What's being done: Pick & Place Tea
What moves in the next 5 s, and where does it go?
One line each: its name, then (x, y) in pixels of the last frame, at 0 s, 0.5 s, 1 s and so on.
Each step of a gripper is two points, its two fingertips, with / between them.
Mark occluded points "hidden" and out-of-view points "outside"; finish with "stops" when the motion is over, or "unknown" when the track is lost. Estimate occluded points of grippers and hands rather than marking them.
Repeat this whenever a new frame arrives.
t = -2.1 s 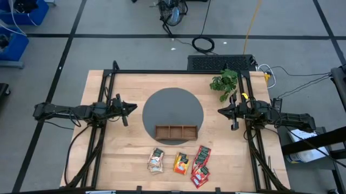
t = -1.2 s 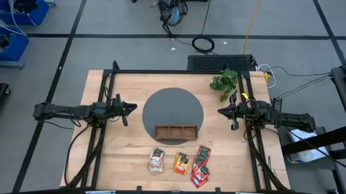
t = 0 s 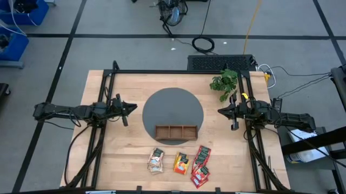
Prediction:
robot's left gripper: (138, 105)/(138, 106) (138, 105)/(138, 107) (138, 105)/(138, 106) (138, 105)/(138, 106) (137, 104)/(138, 105) (138, 110)/(138, 112) (140, 113)/(140, 115) (165, 132)/(165, 134) (191, 157)/(190, 158) (192, 155)/(191, 157) (195, 162)/(194, 164)
robot's right gripper: (217, 112)/(217, 112) (217, 112)/(217, 112) (217, 112)/(217, 112) (217, 112)/(217, 112) (217, 108)/(217, 108) (219, 121)/(219, 121) (218, 148)/(218, 148) (219, 164)/(219, 164) stops

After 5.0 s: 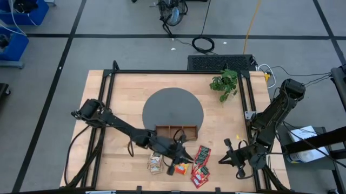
robot's left gripper: (195, 162)/(194, 164) (202, 183)/(201, 185) (201, 177)/(201, 179) (198, 180)/(197, 182) (198, 180)/(197, 182) (198, 181)/(197, 183) (198, 175)/(197, 177) (199, 175)/(198, 176) (200, 187)/(200, 188) (204, 181)/(204, 181) (203, 179)/(203, 179)
robot's right gripper: (219, 164)/(219, 164) (220, 168)/(220, 168) (216, 174)/(216, 174) (214, 174)/(213, 171) (212, 175)/(211, 171) (210, 176)/(209, 172) (210, 174)/(209, 170) (213, 178)/(212, 174) (213, 176)/(212, 172) (214, 177)/(214, 173) (219, 170)/(220, 167)

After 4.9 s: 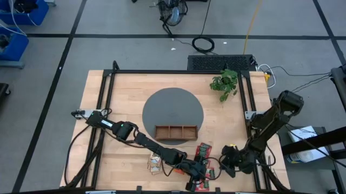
robot's left gripper: (203, 179)/(203, 179) (203, 179)/(203, 179) (203, 179)/(203, 179) (203, 179)/(203, 179) (203, 179)/(203, 179) (204, 179)/(204, 179) (205, 183)/(203, 187) (204, 178)/(203, 180) (205, 176)/(205, 176) stops

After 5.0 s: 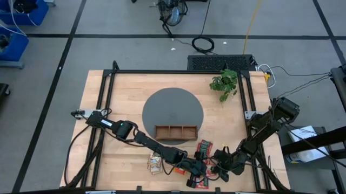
red tea packet: (209, 170) (209, 168) (209, 167) (206, 164) (207, 161) (207, 157) (209, 153) (211, 150) (210, 151) (208, 154) (209, 154)
red tea packet: (202, 182) (204, 178) (204, 178) (208, 175) stops
robot's left gripper: (206, 174)/(206, 174) (208, 173)/(207, 178) (207, 172)/(204, 183) (206, 160)/(205, 171) (208, 150)/(209, 162) (206, 146)/(209, 157) (206, 149)/(207, 160) (205, 146)/(206, 153) (205, 151)/(205, 151) (205, 152)/(205, 153) (210, 153)/(210, 153)
robot's right gripper: (214, 168)/(214, 168) (214, 166)/(214, 166) (215, 166)/(215, 166) (215, 157)/(215, 157) (215, 156)/(215, 156) (214, 156)/(214, 156) (209, 152)/(209, 152) (208, 152)/(208, 152) (208, 152)/(208, 152) (214, 152)/(214, 144) (219, 153)/(217, 145)

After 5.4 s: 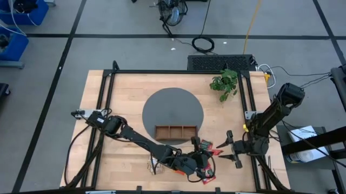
red tea packet: (215, 153) (214, 153) (213, 153) (209, 155) (204, 157) (201, 158) stops
robot's left gripper: (215, 152)/(215, 152) (213, 156)/(213, 156) (213, 152)/(213, 153) (212, 153)/(212, 154) (202, 150)/(202, 154) (165, 143)/(165, 144) (163, 134)/(163, 134) (164, 135)/(164, 136) (164, 135)/(164, 136) (165, 131)/(165, 133) (165, 130)/(166, 132)
robot's right gripper: (218, 156)/(216, 149) (219, 155)/(217, 148) (218, 155)/(217, 149) (217, 151)/(217, 151) (217, 151)/(217, 151) (210, 148)/(210, 148) (195, 132)/(195, 132) (193, 129)/(193, 129) (193, 129)/(193, 129) (191, 127)/(191, 126) (190, 124)/(190, 121)

